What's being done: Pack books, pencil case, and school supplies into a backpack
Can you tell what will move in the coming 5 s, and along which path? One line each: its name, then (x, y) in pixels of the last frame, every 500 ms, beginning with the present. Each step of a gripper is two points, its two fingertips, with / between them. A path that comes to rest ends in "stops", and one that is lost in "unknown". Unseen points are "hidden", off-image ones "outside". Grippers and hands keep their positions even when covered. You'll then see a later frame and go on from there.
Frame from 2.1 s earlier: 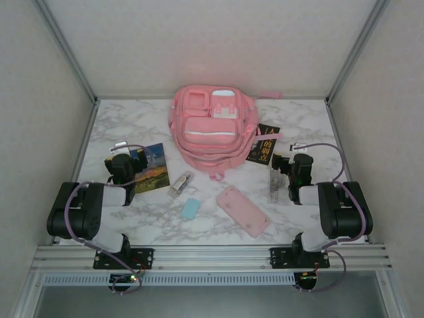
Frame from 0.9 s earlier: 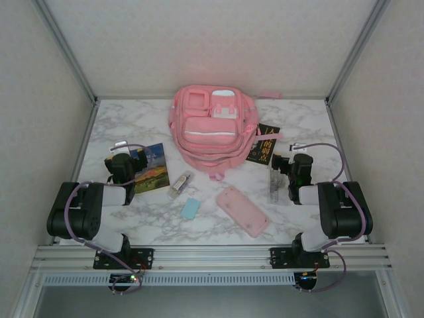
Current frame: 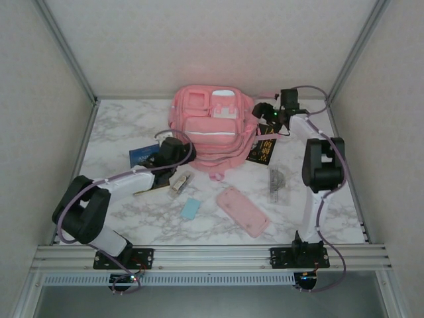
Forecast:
pink backpack: (213, 129) (215, 127) (221, 126) (229, 124) (238, 122) (237, 120) stops
robot's left gripper: (169, 149)/(190, 144) (182, 152)/(202, 145) (186, 137)/(205, 130) (182, 100)/(201, 94) (184, 124)/(205, 123) (224, 152)/(242, 158) (234, 149)/(246, 154) (237, 149)/(252, 154) (241, 148)/(252, 152) (240, 150)/(251, 154) (242, 148)/(252, 151)
robot's right gripper: (256, 111)/(268, 119) (251, 116)/(251, 116) (260, 123)/(261, 123) (245, 156)/(256, 165) (254, 146)/(263, 156) (254, 144)/(254, 144) (257, 139)/(257, 140) (254, 142)/(254, 142) (253, 142)/(254, 142) stops

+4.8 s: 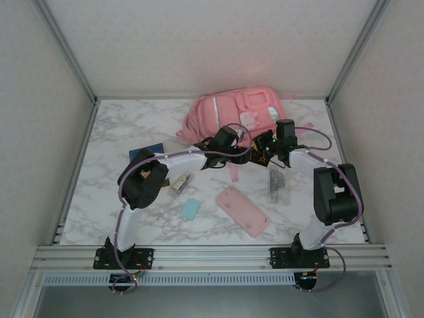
pink backpack: (235, 119) (237, 118) (238, 118) (238, 118) (238, 118) (238, 118) (238, 119) (238, 120) (242, 121) (245, 123) (243, 118)
robot's left gripper: (240, 149)/(251, 152) (243, 146)/(251, 149) (248, 147)/(248, 147) (246, 145)/(254, 148) (247, 144)/(247, 144) (230, 146)/(230, 146) (219, 145)/(219, 145) (228, 150)/(228, 150) (233, 152)/(233, 152) (220, 151)/(220, 151) (195, 133)/(195, 133)
robot's right gripper: (254, 139)/(254, 140) (255, 138)/(255, 139) (256, 138)/(256, 139) (255, 138)/(255, 139) (256, 137)/(256, 138) (259, 139)/(259, 139) (255, 129)/(255, 129) (255, 130)/(262, 143) (240, 145)/(245, 158) (241, 149)/(242, 150) (245, 124)/(246, 125)

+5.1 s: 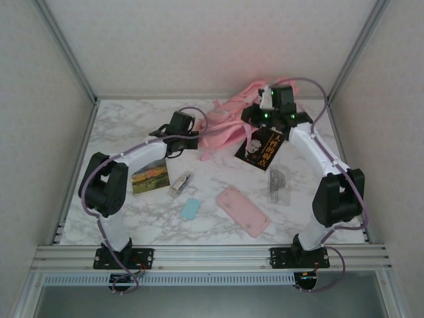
pink backpack: (242, 116) (237, 120) (247, 127) (251, 127) (255, 128) (259, 129) (260, 129) (261, 130) (263, 131) (261, 129) (255, 125)
black book with yellow title: (260, 147) (260, 147) (261, 148) (263, 148) (264, 149) (268, 150) (272, 152) stops
clear plastic ruler set: (279, 185) (279, 185) (279, 185) (279, 185) (280, 186) (282, 190) stops
robot's left gripper: (195, 135)/(195, 135) (203, 146)/(204, 146) (218, 145)/(218, 146) (226, 149)/(226, 150) (224, 152)/(224, 152) (214, 147)/(215, 147) (224, 153)/(224, 154) (221, 157)/(228, 162) (220, 144)/(229, 151) (226, 152)/(232, 158) (231, 152)/(232, 152)
robot's right gripper: (242, 114)/(243, 114) (239, 110)/(240, 110) (260, 139)/(278, 152) (234, 154)/(247, 171) (239, 158)/(239, 158) (252, 160)/(253, 161) (261, 158)/(262, 159) (263, 157)/(263, 157) (268, 157)/(268, 157) stops

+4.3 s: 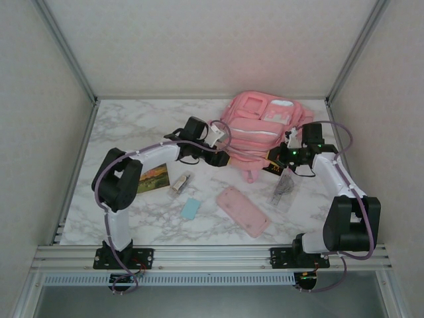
pink backpack: (263, 131) (257, 127) (252, 123) (246, 119) (248, 127) (253, 133) stops
robot's left gripper: (225, 152)/(232, 158) (230, 151)/(233, 155) (228, 154)/(228, 154) (218, 159)/(218, 159) (229, 159)/(229, 159) (223, 167)/(223, 167) (209, 155)/(210, 155) (205, 141)/(205, 141) (205, 125)/(205, 126) (185, 129)/(202, 130) (217, 136)/(228, 132)
robot's right gripper: (267, 157)/(268, 157) (267, 156)/(267, 157) (266, 155)/(267, 155) (242, 129)/(242, 129) (264, 144)/(265, 145) (273, 155)/(274, 155) (274, 157)/(274, 157) (273, 157)/(274, 157) (272, 156)/(273, 157) (271, 157)/(271, 157) (267, 160)/(267, 161)

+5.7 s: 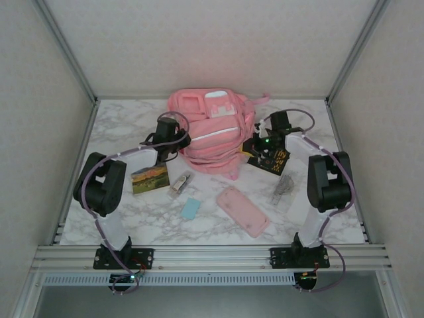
black book with yellow title: (272, 152) (272, 152) (271, 151) (270, 150) (268, 148) (268, 146) (270, 146) (242, 146) (252, 153) stops
robot's left gripper: (188, 134)/(189, 133) (171, 132)/(190, 126) (199, 130)/(221, 129) (203, 135)/(224, 134) (204, 135)/(225, 134) (218, 136)/(236, 133) (229, 130)/(241, 123) (213, 134)/(220, 123) (223, 138)/(230, 128) (228, 140)/(236, 131) (238, 152)/(248, 146)
robot's right gripper: (241, 150)/(242, 150) (245, 144)/(260, 149) (285, 153)/(301, 161) (274, 150)/(284, 156) (272, 146)/(277, 149) (278, 141)/(278, 141) (268, 119)/(268, 119) (243, 128)/(243, 128) (258, 153)/(259, 153) (264, 142)/(264, 143) (273, 160)/(273, 160)

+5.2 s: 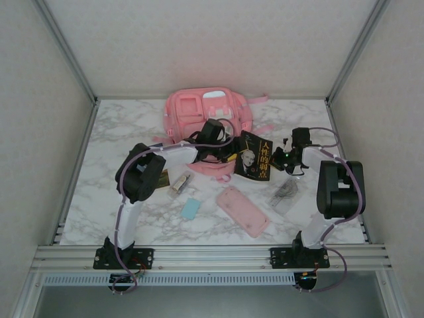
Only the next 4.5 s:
black book with yellow title: (254, 156) (255, 156) (246, 147) (234, 134) (226, 126) (225, 124) (230, 129) (260, 131) (278, 141) (284, 147)
robot's left gripper: (241, 152)/(251, 147) (248, 153)/(248, 152) (240, 128)/(241, 127) (228, 129)/(229, 127) (222, 129)/(222, 127) (221, 125)/(222, 124) (217, 131)/(219, 127) (209, 120)/(230, 123) (208, 140)/(223, 154) (219, 143)/(219, 143)
robot's right gripper: (271, 162)/(271, 163) (269, 162)/(271, 163) (259, 144)/(271, 158) (237, 133)/(243, 150) (232, 132)/(235, 149) (227, 133)/(230, 150) (235, 135)/(235, 136) (269, 136)/(270, 138) (291, 147)/(292, 149) (291, 152)/(293, 154)

